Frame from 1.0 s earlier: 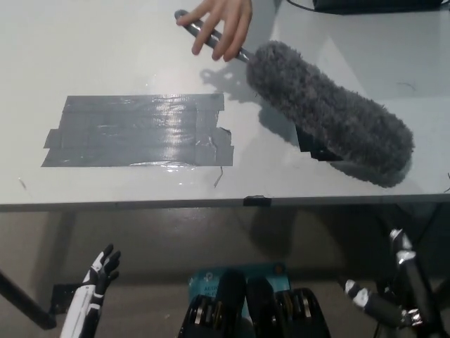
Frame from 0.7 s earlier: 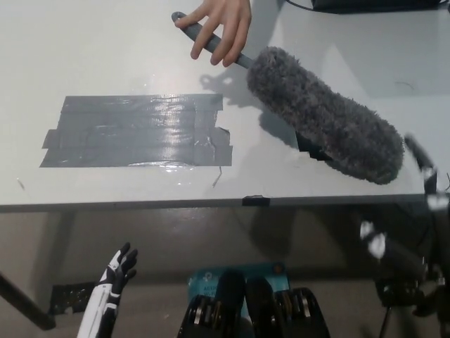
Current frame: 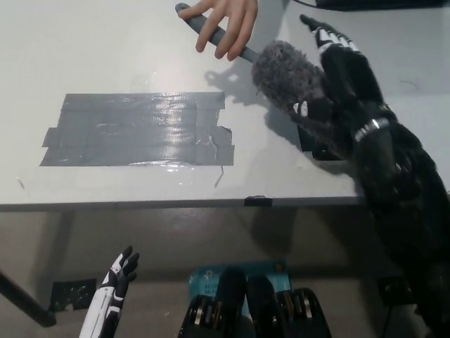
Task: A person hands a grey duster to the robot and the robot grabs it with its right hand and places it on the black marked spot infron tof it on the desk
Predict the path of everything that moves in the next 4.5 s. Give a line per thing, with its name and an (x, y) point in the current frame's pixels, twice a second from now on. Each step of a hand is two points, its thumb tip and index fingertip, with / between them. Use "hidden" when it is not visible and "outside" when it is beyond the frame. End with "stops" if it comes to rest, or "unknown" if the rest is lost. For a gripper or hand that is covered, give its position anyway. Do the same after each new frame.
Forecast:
grey fluffy duster: (308, 99) (311, 99) (315, 101) (349, 57) hidden (356, 68) (357, 115) (359, 110) (359, 118) (359, 118)
human hand: (179, 15)/(199, 51) (186, 11)/(205, 49) (190, 23)/(209, 59) (210, 0)/(233, 8) outside outside outside outside outside outside
left robot hand: (134, 274)/(131, 247) (134, 274)/(132, 247) (136, 273)/(134, 247) (137, 274)/(136, 244) (140, 277)/(140, 242) (146, 277)/(144, 242) (148, 275)/(146, 238) (149, 268)/(148, 231) (153, 267)/(149, 231) (154, 263)/(150, 229)
right robot hand: (292, 108)/(302, 17) (287, 118)/(299, 55) (300, 121)/(310, 74) (328, 77)/(336, 30) outside (346, 92)/(339, 29) (335, 132)/(323, 78) (341, 120)/(333, 73) (353, 108)/(343, 59) (356, 113)/(347, 42)

